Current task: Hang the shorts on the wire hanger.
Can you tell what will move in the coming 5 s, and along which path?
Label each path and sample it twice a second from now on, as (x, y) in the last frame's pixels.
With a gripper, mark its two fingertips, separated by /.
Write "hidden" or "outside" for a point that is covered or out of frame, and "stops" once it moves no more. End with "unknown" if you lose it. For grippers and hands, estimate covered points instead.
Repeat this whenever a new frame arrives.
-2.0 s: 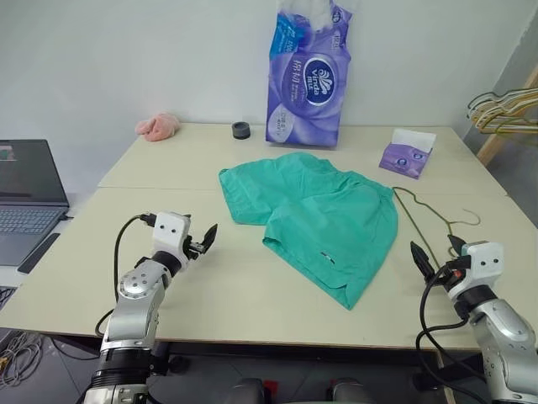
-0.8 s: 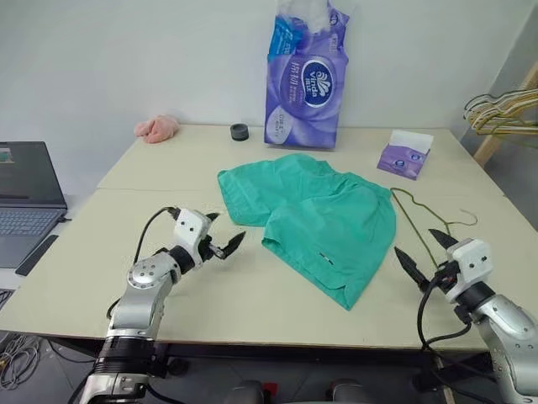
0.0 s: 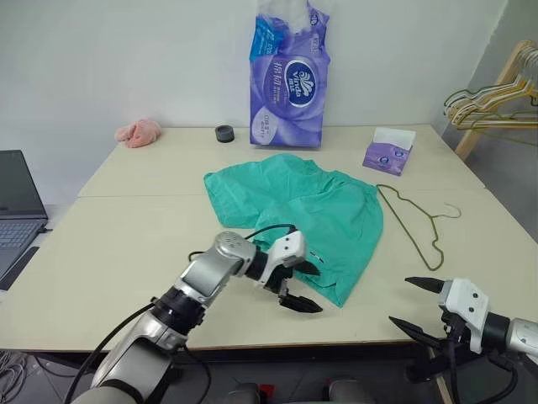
green shorts: (302, 218) (295, 221) (286, 228) (278, 236) (275, 236) (271, 229) (262, 231) (268, 240) (281, 265) (287, 287) (294, 297)
olive green wire hanger: (417, 220) (412, 218) (414, 217) (415, 217) (417, 216) (407, 214) (394, 214) (395, 213) (402, 212) (408, 212) (411, 213)
left gripper: (320, 274)/(323, 310) (321, 276)/(326, 308) (290, 291)/(293, 312) (259, 306)/(261, 316) (245, 292)/(246, 296) (245, 259)/(243, 264) (236, 261)/(234, 265) (229, 287)/(227, 292) (225, 332)/(222, 337) (205, 350)/(203, 355) (208, 363)/(203, 375)
right gripper: (404, 279)/(388, 316) (403, 276)/(387, 313) (400, 255)/(384, 291) (397, 234)/(381, 269) (380, 215)/(370, 246) (352, 212)/(353, 241) (336, 221)/(339, 240) (345, 239)/(349, 245) (372, 279)/(376, 285) (383, 328)/(385, 336) (393, 342)/(392, 359)

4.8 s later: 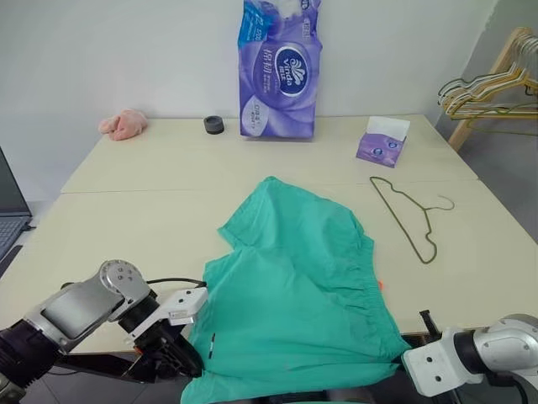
green shorts: (293, 299) (295, 293) (298, 288) (297, 288) (295, 288) (291, 288) (293, 287) (290, 287) (286, 288) stops
olive green wire hanger: (410, 213) (411, 213) (413, 212) (410, 211) (406, 208) (399, 205) (411, 207) (397, 177) (356, 160) (328, 166) (313, 173)
left gripper: (203, 369)/(199, 375) (219, 352)/(209, 375) (236, 335)/(219, 375) (277, 260)/(276, 296) (304, 229)/(304, 267) (318, 219)/(317, 258) (312, 209)/(317, 244) (274, 174)/(286, 202) (251, 174)/(262, 199) (256, 197)/(263, 219) (265, 210)/(270, 228)
right gripper: (395, 347)/(393, 359) (388, 334)/(392, 359) (380, 321)/(392, 360) (389, 267)/(396, 306) (412, 251)/(415, 268) (418, 239)/(419, 243) (435, 241)/(435, 245) (442, 195)/(442, 201) (417, 154)/(417, 160) (390, 149)/(390, 155) (373, 152)/(373, 157)

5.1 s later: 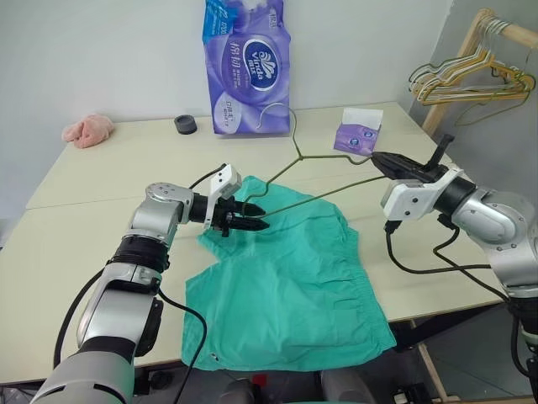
olive green wire hanger: (312, 173) (306, 176) (301, 180) (298, 202) (306, 217) (305, 221) (303, 224) (308, 218) (335, 221) (393, 251) (432, 297)
left gripper: (266, 212)/(270, 226) (262, 216)/(265, 225) (258, 219)/(260, 225) (252, 229)/(253, 233) (256, 236)/(257, 239) (258, 235)/(258, 239) (260, 234)/(260, 238) (259, 210)/(261, 225) (217, 167)/(226, 182) (242, 182)/(249, 199) (272, 209)/(276, 228)
right gripper: (372, 153)/(372, 158) (379, 162)/(373, 182) (386, 170)/(373, 205) (385, 178)/(372, 223) (362, 210)/(359, 250) (361, 218)/(359, 243) (359, 227)/(359, 236) (359, 234)/(359, 238) (380, 253)/(379, 257) (423, 310)/(422, 316) (462, 377)/(462, 379)

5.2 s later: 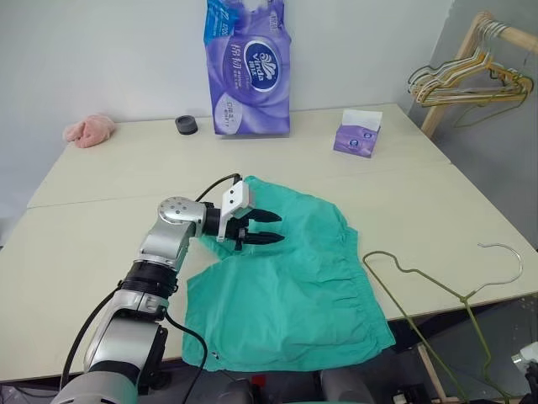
olive green wire hanger: (445, 316) (441, 338) (420, 320) (390, 289) (381, 257) (382, 226) (358, 213) (334, 220) (322, 221) (317, 224) (312, 224)
left gripper: (282, 219)/(285, 238) (282, 221)/(285, 240) (282, 220)/(285, 238) (282, 217)/(285, 236) (281, 201)/(286, 219) (274, 157)/(284, 178) (273, 139)/(281, 170) (286, 183)/(281, 219) (281, 202)/(280, 242) (280, 228)/(281, 232) (276, 230)/(277, 234)
right gripper: (477, 402)/(477, 402) (462, 402)/(462, 402) (435, 396)/(435, 400) (394, 368)/(394, 373) (378, 326)/(378, 331) (389, 288)/(389, 292) (386, 266)/(386, 270) (378, 256)/(378, 260) (375, 250)/(375, 254) (373, 248)/(372, 252) (375, 245)/(373, 258)

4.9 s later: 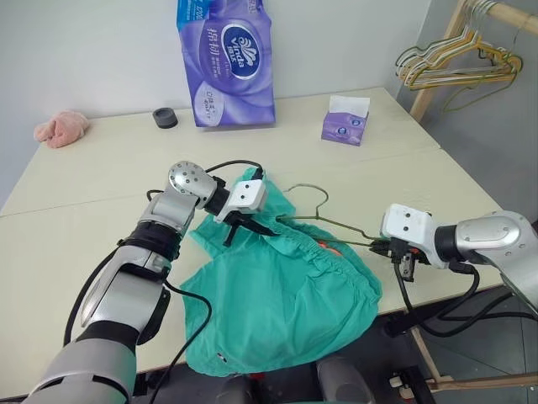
green shorts: (277, 283) (275, 282) (266, 279) (266, 279) (288, 266) (287, 264) (287, 263) (287, 264) (301, 262) (310, 264) (312, 264)
olive green wire hanger: (312, 226) (313, 217) (303, 186) (301, 182) (308, 174) (306, 174) (306, 175) (304, 176) (303, 180) (303, 200) (303, 194)
left gripper: (276, 231)/(277, 236) (275, 226)/(277, 229) (264, 204)/(266, 209) (262, 203)/(264, 207) (268, 202)/(270, 206) (267, 204)/(269, 208) (267, 204)/(269, 208) (266, 204)/(267, 208) (264, 210)/(266, 215) (261, 223)/(263, 227) (263, 216)/(265, 221)
right gripper: (370, 245)/(369, 250) (398, 247)/(387, 288) (363, 259)/(339, 276) (356, 260)/(341, 266) (371, 235)/(368, 240) (369, 241)/(355, 249) (358, 232)/(351, 238) (354, 226)/(351, 229) (378, 218)/(376, 222) (390, 220)/(389, 224) (393, 229)/(390, 233)

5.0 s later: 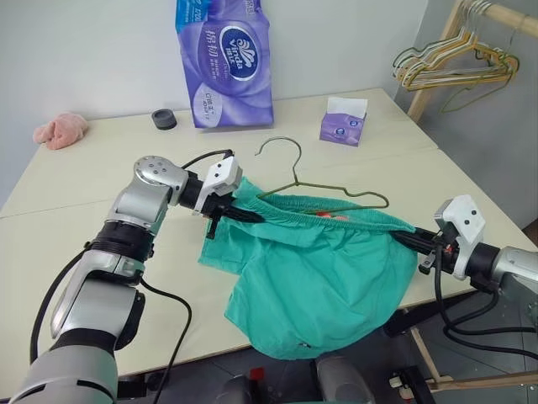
green shorts: (312, 264) (313, 266) (315, 268) (315, 268) (310, 263) (314, 263) (327, 257) (325, 257) (321, 257) stops
olive green wire hanger: (303, 194) (303, 200) (302, 208) (300, 211) (302, 214) (302, 214) (311, 211) (313, 211) (313, 213) (310, 211) (307, 206)
left gripper: (263, 216)/(265, 221) (263, 222)/(264, 226) (262, 226)/(264, 231) (258, 225)/(260, 229) (261, 226)/(263, 231) (266, 231)/(268, 235) (275, 228)/(277, 232) (277, 228)/(279, 231) (277, 229)/(278, 232) (269, 216)/(272, 226) (255, 194)/(262, 215)
right gripper: (393, 229)/(390, 233) (395, 230)/(392, 233) (398, 231)/(396, 234) (398, 230)/(395, 233) (375, 215)/(371, 220) (353, 212)/(350, 216) (342, 197)/(335, 232) (369, 202)/(362, 241) (363, 215)/(360, 232) (359, 221)/(357, 227) (356, 223)/(353, 227)

